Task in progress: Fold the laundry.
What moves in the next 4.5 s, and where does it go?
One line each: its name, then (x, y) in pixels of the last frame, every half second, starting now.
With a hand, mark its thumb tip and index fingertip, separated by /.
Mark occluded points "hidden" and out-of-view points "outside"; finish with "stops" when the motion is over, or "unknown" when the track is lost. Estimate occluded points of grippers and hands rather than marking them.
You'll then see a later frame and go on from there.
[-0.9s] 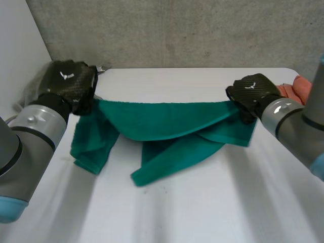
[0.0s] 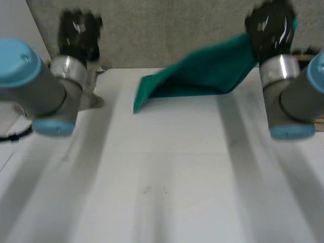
green towel: (215, 69) (213, 84) (210, 99) (205, 114) (188, 129) (176, 102) (173, 40) (180, 84) (183, 113) (182, 117)
left robot hand: (95, 47)/(99, 22) (115, 81)/(116, 55) (135, 115)/(134, 89) (142, 141)/(141, 115) (102, 129)/(104, 114) (77, 123)/(83, 114) outside outside (98, 120)/(103, 106) (99, 120)/(103, 108)
right robot hand: (256, 41)/(249, 30) (241, 39)/(234, 28) (227, 38)/(219, 26) (221, 46)/(213, 34) (251, 94)/(243, 84) (269, 123)/(261, 114) outside outside (256, 143)/(259, 124) (252, 153)/(251, 136)

